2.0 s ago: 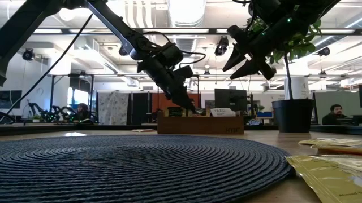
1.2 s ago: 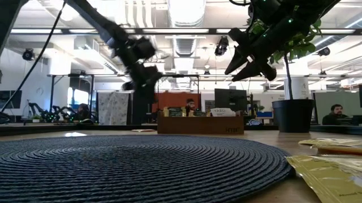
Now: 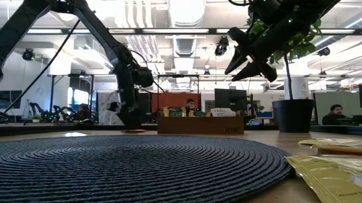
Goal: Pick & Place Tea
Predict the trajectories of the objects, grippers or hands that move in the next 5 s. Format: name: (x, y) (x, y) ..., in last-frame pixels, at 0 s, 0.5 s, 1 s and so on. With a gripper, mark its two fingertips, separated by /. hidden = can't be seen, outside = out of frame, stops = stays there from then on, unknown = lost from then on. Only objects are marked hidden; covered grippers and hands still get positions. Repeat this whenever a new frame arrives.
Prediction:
red and yellow tea packet: (135, 131) (137, 132) (139, 129) (139, 113) (152, 63) hidden hidden hidden hidden hidden hidden
robot's left gripper: (130, 131)/(134, 131) (135, 134)/(139, 134) (136, 134)/(137, 134) (135, 119)/(135, 119) (156, 50)/(156, 50) outside outside outside outside outside outside
robot's right gripper: (225, 75)/(231, 81) (222, 71)/(227, 77) (210, 75)/(216, 83) (195, 71)/(200, 79) (190, 53)/(193, 62) (182, 26)/(182, 37) outside outside outside stops

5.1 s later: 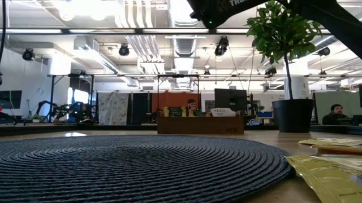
red and yellow tea packet: hidden hidden hidden hidden (158, 77) (189, 83) (198, 101) (203, 111) (203, 113) (203, 113) (202, 116)
robot's left gripper: outside outside outside (136, 8)/(136, 7) (134, 19)/(134, 19) stops
robot's right gripper: outside outside outside (153, 5)/(153, 5) (162, 72)/(162, 72) (191, 77)/(191, 77) (199, 97)/(199, 97) (202, 107)/(202, 107) (204, 113)/(204, 113) (202, 110)/(202, 110) (202, 110)/(202, 111)

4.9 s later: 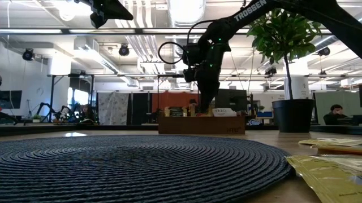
white and orange tea packet: (340, 145) (340, 145) (340, 145) (340, 145) (340, 145) (340, 145) (344, 145) (347, 144) (342, 144) (347, 141) (319, 117)
yellow tea packet: (333, 143) (333, 143) (333, 143) (333, 143) (333, 143) (333, 143) (338, 142) (341, 141) (328, 143) (329, 142) (297, 114)
robot's left gripper: (133, 19)/(133, 19) (133, 19)/(133, 19) (134, 24)/(134, 24) (134, 26)/(134, 26) (138, 22)/(138, 21) (153, 13)/(153, 13) (157, 10)/(157, 10) (157, 10)/(157, 9) (153, 10)/(153, 10) (152, 13)/(152, 13) (152, 14)/(152, 13)
robot's right gripper: (202, 110)/(202, 110) (201, 95)/(202, 97) (226, 75)/(226, 78) (290, 86)/(289, 90) outside outside outside outside outside outside outside

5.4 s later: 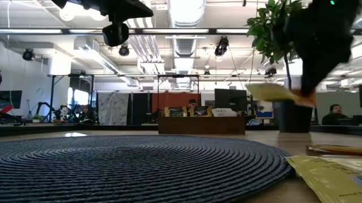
white and orange tea packet: (296, 98) (264, 72) (233, 46) (207, 26) hidden hidden hidden hidden hidden hidden hidden
yellow tea packet: (270, 92) (272, 109) (274, 125) (275, 139) stops
robot's left gripper: (152, 14)/(152, 13) (157, 10)/(158, 9) (163, 16)/(163, 15) outside outside outside outside outside outside outside outside
robot's right gripper: (308, 98)/(308, 98) (258, 51)/(258, 51) (229, 23)/(229, 23) (201, 11)/(201, 12) outside outside outside outside outside outside outside

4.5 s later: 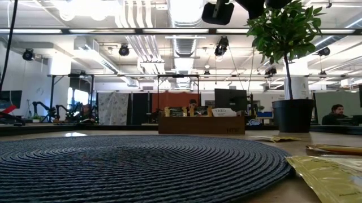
white and orange tea packet: hidden hidden hidden hidden (207, 74) (207, 65) (208, 56) (213, 52) (222, 52) (228, 52) (226, 55)
robot's left gripper: outside outside outside (177, 18)/(177, 18) (196, 72)/(196, 72) (211, 87)/(211, 87) (199, 64)/(199, 64) (200, 56)/(200, 56) (209, 51)/(209, 51) (214, 47)/(214, 47) (210, 51)/(210, 51)
robot's right gripper: outside outside outside (275, 66)/(280, 75) (294, 41)/(299, 50) (308, 36)/(314, 43) (275, 39)/(277, 42) (237, 30)/(241, 39) (225, 36)/(227, 44) (221, 40)/(223, 46) (220, 43)/(220, 44)

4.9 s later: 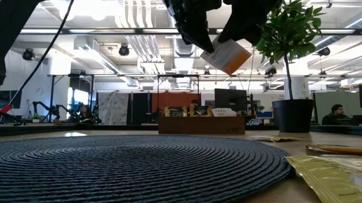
white and orange tea packet: (226, 55) (226, 57) (226, 58) (224, 67) (220, 84) (220, 95) (221, 105) (225, 112) (225, 111) (229, 112) (228, 101)
robot's left gripper: (210, 50)/(210, 50) (211, 52)/(211, 52) (201, 57)/(202, 56) (167, 44)/(167, 41) (129, 35)/(129, 32) (124, 34)/(125, 30) stops
robot's right gripper: (220, 43)/(220, 45) (219, 44)/(219, 44) (220, 49)/(220, 49) (222, 57)/(222, 57) (219, 76)/(219, 76) (221, 87)/(221, 87) (218, 98)/(218, 98) (221, 104)/(221, 104) (222, 105)/(222, 105) (224, 110)/(224, 110) (219, 92)/(219, 92)

